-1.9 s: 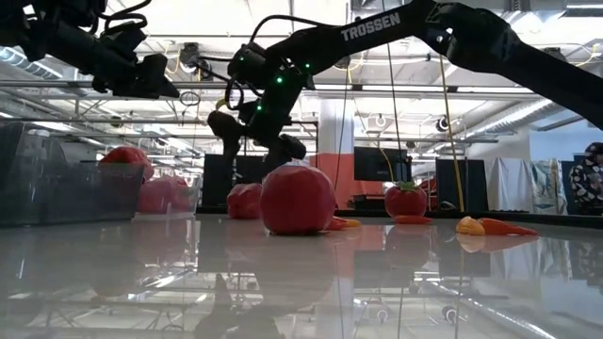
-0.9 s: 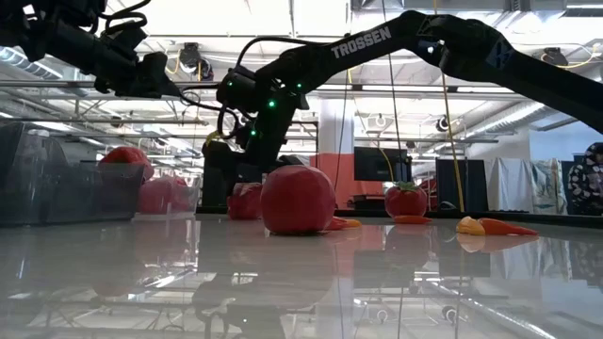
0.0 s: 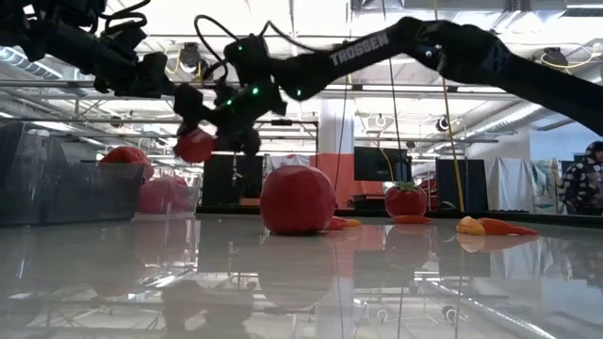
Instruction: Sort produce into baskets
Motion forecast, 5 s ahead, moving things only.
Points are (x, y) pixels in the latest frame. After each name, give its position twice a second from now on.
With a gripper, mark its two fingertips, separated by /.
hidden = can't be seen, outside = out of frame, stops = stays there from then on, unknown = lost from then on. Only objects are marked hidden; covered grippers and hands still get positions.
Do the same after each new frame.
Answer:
red bell pepper: (195, 146) (179, 153) (163, 159) stops
robot's left gripper: (161, 95)/(180, 93) (162, 91)/(181, 89) (162, 89)/(182, 86) (162, 89)/(182, 87) (162, 89)/(182, 88) (183, 89)/(196, 81) (226, 85)/(226, 63) (272, 113)/(277, 94) (312, 138)/(326, 129) (311, 129)/(330, 116) (312, 160)/(332, 153)
robot's right gripper: (177, 133)/(202, 147) (167, 137)/(191, 152) (144, 144)/(168, 159) (141, 136)/(171, 155) (171, 129)/(200, 143) (256, 115)/(281, 126) (316, 74)/(327, 87) (346, 74)/(345, 88) (401, 91)/(420, 113) (423, 119)/(440, 136) (415, 104)/(431, 126)

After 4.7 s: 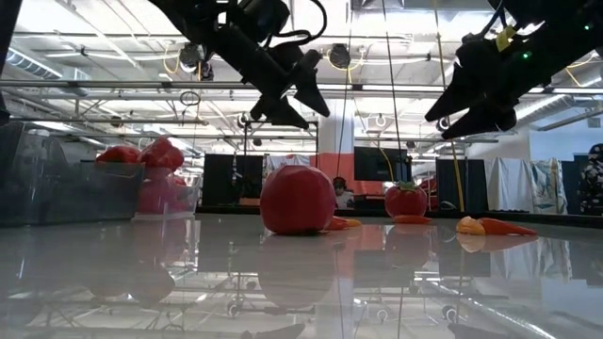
red tomato: hidden hidden hidden hidden hidden hidden hidden (297, 168) (237, 98) (139, 91) (99, 120)
robot's left gripper: (309, 127)/(329, 114) (311, 172)/(332, 167) (311, 176)/(328, 176) (318, 171)/(336, 171) (310, 178)/(332, 178) (304, 203)/(326, 206) (302, 208)/(322, 212) (301, 194)/(317, 196) (250, 110)/(253, 98) (148, 109)/(148, 93) (90, 155)/(88, 155)
robot's right gripper: (425, 122)/(441, 139) (414, 102)/(430, 125) (413, 99)/(429, 123) (413, 100)/(429, 123) (413, 100)/(429, 123) (413, 101)/(429, 123) (411, 107)/(427, 128) (410, 106)/(428, 129) (410, 106)/(428, 129) (404, 103)/(422, 128) (393, 103)/(411, 128)

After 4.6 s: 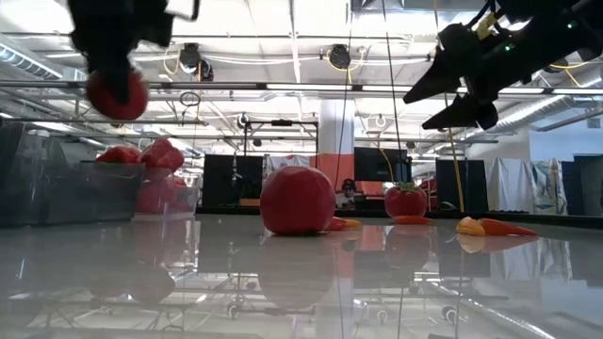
red tomato: (118, 93) (94, 127) (95, 140) (102, 140) (99, 147) (103, 147) (97, 148) (91, 158) (76, 190) stops
robot's left gripper: (128, 120)/(128, 108) (89, 158)/(86, 159) (112, 158)/(110, 160) (108, 158)/(115, 160) (106, 164)/(112, 169) (117, 162)/(103, 168) (115, 164)/(94, 169) (108, 167)/(88, 170) (116, 153)/(90, 151) (246, 94)/(219, 63) (315, 135)/(280, 121)
robot's right gripper: (403, 103)/(421, 128) (391, 104)/(410, 129) (389, 102)/(407, 126) (390, 103)/(407, 126) (389, 102)/(408, 127) (389, 101)/(408, 127) (389, 101)/(408, 127) (389, 102)/(408, 127) (389, 101)/(408, 127) (386, 94)/(405, 122) (385, 91)/(404, 121)

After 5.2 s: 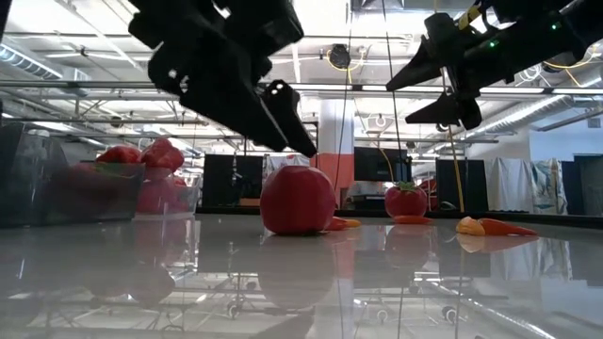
red tomato: (298, 200) (297, 200) (294, 200) (253, 169) (161, 101) (88, 107) (83, 119) (78, 131) (72, 155) (65, 181) (62, 192)
robot's left gripper: (317, 155)/(286, 150) (323, 197)/(292, 207) (320, 201)/(291, 210) (279, 168)/(251, 170) (161, 108)/(148, 108) (100, 115)/(88, 112) (70, 138)/(61, 141) (88, 138)/(72, 145) (90, 138)/(77, 147) (102, 146)/(81, 149) (241, 93)/(231, 71)
robot's right gripper: (385, 91)/(404, 121) (384, 89)/(403, 119) (384, 89)/(403, 118) (384, 91)/(402, 119) (373, 89)/(391, 118) (363, 87)/(385, 123) stops

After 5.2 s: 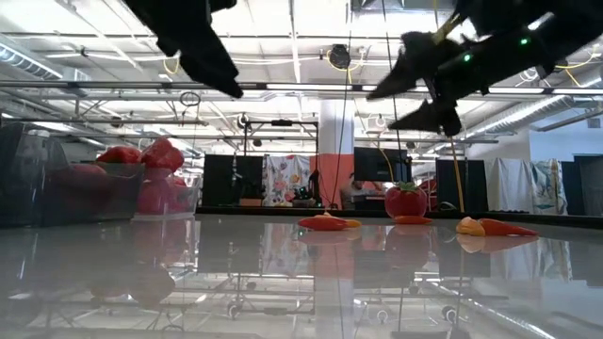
red tomato with green stem: (406, 202) (406, 202) (405, 202) (405, 202) (404, 202) (312, 159) (220, 116) (114, 88) (40, 116) (32, 186) (32, 186)
robot's left gripper: (243, 97)/(237, 77) (231, 68)/(235, 64) (222, 64)/(237, 57) (225, 63)/(238, 56) (225, 63)/(238, 55) (222, 68)/(236, 65) (217, 75)/(232, 76) stops
robot's right gripper: (366, 102)/(387, 129) (377, 151)/(410, 154) (376, 185)/(412, 183) (381, 211)/(419, 206) (386, 213)/(414, 209) (343, 169)/(369, 172) (222, 96)/(241, 117) (87, 73)/(119, 96) (8, 103)/(57, 121) (0, 108)/(63, 129) (122, 104)/(151, 127)

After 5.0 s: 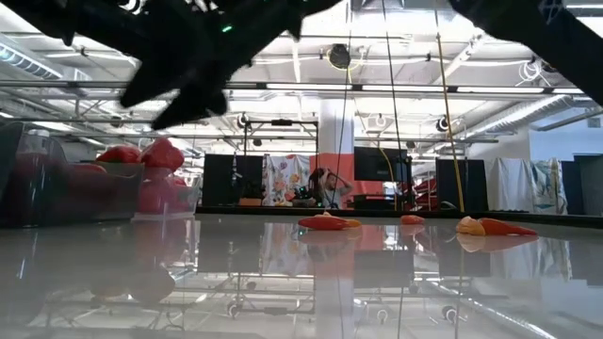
red tomato with green stem: hidden hidden hidden hidden hidden hidden hidden hidden hidden (239, 73) (138, 57)
robot's left gripper: (213, 75)/(231, 76) (213, 76)/(230, 77) (214, 80)/(230, 81) (215, 82)/(231, 80) (217, 88)/(233, 77) (217, 91)/(232, 79) (217, 91)/(232, 80) (217, 90)/(232, 79) (215, 95)/(230, 85) (206, 104)/(223, 100) (168, 107)/(196, 114)
robot's right gripper: (122, 104)/(151, 127) (300, 103)/(309, 135) outside/(429, 60) outside outside outside outside outside outside (305, 97)/(301, 97) (94, 17)/(122, 40)

